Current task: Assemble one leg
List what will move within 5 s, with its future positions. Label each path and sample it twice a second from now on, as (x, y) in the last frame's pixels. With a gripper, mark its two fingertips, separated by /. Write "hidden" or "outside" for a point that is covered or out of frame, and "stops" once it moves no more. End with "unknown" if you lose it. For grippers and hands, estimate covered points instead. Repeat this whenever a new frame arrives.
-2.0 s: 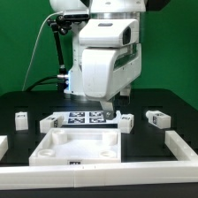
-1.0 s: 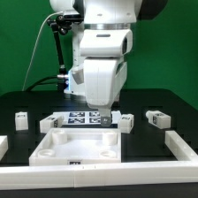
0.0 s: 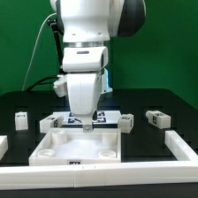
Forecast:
white square tabletop: (80, 149) (80, 149) (80, 149) (78, 150) (79, 151) (89, 151) (106, 150) (117, 150) (124, 149) (131, 149) (133, 148)
gripper: (88, 131)/(91, 121) (89, 140)/(93, 128) (89, 144)/(92, 133) (91, 139)/(91, 137) (91, 139)/(91, 137) (100, 139)/(100, 137) (111, 139)/(110, 137) (122, 138)/(121, 137) (135, 137)/(135, 136) (136, 140)/(134, 134) (136, 143)/(133, 131)

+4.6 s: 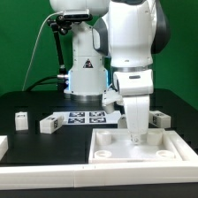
white tagged table leg: (159, 119) (159, 119) (159, 119) (159, 119) (159, 119) (159, 119) (159, 119) (159, 119) (159, 119) (159, 119) (159, 113)
gripper: (136, 141)/(134, 132) (136, 143)/(133, 131) (145, 124)/(146, 115) (149, 121)/(154, 113) (153, 118)/(172, 112) (154, 118)/(176, 112) (155, 116)/(176, 110) (150, 119)/(171, 113) (154, 119)/(168, 115) (156, 118)/(166, 116) (156, 112)/(165, 109)

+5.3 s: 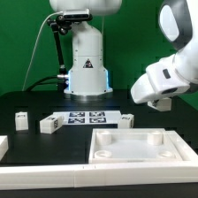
white tagged table leg: (159, 103) (162, 108) (161, 101) (163, 100) (164, 99) (166, 101) (170, 106) (166, 109) (170, 118) (171, 125) (170, 129)
gripper: (156, 101)/(165, 99) (158, 108)/(167, 106) (156, 98)/(167, 96) (157, 94)/(168, 92) (157, 93)/(167, 92) (151, 100)/(162, 99) (160, 102)/(171, 100) (158, 103)/(170, 102) (161, 112)/(173, 110) (162, 119)/(174, 118) (161, 121)/(174, 120)

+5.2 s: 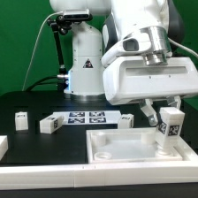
white square tabletop: (130, 149) (129, 149) (128, 149) (128, 148) (128, 148) (128, 148) (128, 148) (128, 148) (130, 148) (137, 146) (137, 146)
white tagged table leg: (169, 130) (167, 133) (164, 135) (163, 136) (163, 136) (163, 136) (163, 136) (163, 136) (165, 135) (168, 134) (168, 134)
gripper: (158, 125)/(171, 123) (156, 129)/(168, 128) (148, 130)/(171, 127) (146, 131)/(173, 127) (145, 126)/(174, 123) (153, 129)/(180, 122) (151, 129)/(178, 120) (157, 127)/(173, 122) (159, 126)/(172, 122) (160, 124)/(176, 123) (160, 123)/(173, 125)

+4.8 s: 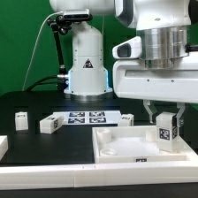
white tagged table leg: (167, 134) (168, 135) (170, 135) (170, 135) (170, 135) (170, 135) (170, 135) (169, 135) (169, 135) stops
gripper: (159, 123)/(174, 125) (162, 122)/(172, 126) (157, 121)/(176, 128) (154, 123)/(189, 125) (155, 127)/(190, 125) (162, 128)/(179, 125) (162, 127)/(178, 126) (161, 126)/(177, 128) (164, 126)/(174, 129) (167, 126)/(172, 130) (160, 125)/(179, 132)

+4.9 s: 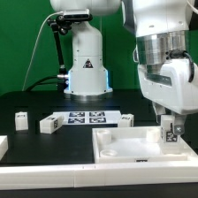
gripper: (162, 124)/(177, 132) (157, 125)/(190, 129) (155, 128)/(192, 128) (157, 130)/(182, 128) (161, 129)/(177, 129) (160, 129)/(175, 131) (166, 127)/(171, 130) (169, 127)/(170, 132) (162, 127)/(179, 133) (158, 129)/(190, 131) (157, 131)/(194, 130)

